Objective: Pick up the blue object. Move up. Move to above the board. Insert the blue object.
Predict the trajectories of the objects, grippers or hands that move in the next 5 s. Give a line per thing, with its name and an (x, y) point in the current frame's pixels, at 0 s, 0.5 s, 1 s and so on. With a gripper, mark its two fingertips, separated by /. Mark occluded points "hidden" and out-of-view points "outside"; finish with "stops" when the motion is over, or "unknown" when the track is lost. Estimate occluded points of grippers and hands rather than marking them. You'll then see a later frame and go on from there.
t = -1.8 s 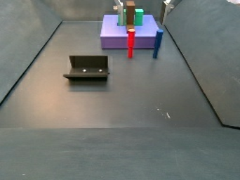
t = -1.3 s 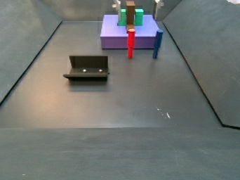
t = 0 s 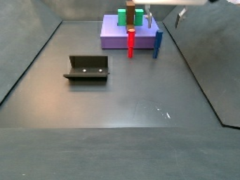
gripper: (149, 27)/(174, 28) (150, 33)/(175, 33) (150, 35)/(175, 35) (149, 35)/(174, 35) (148, 40)/(172, 39) (147, 39)/(171, 39) (147, 40)/(171, 39) (147, 39)/(171, 39) (154, 39)/(165, 39) stops

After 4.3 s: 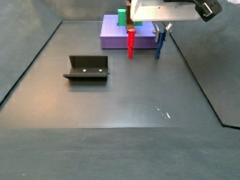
gripper: (154, 40)/(165, 40) (152, 40)/(163, 39) (152, 39)/(163, 39) (155, 18)/(167, 17) outside outside outside outside outside outside outside

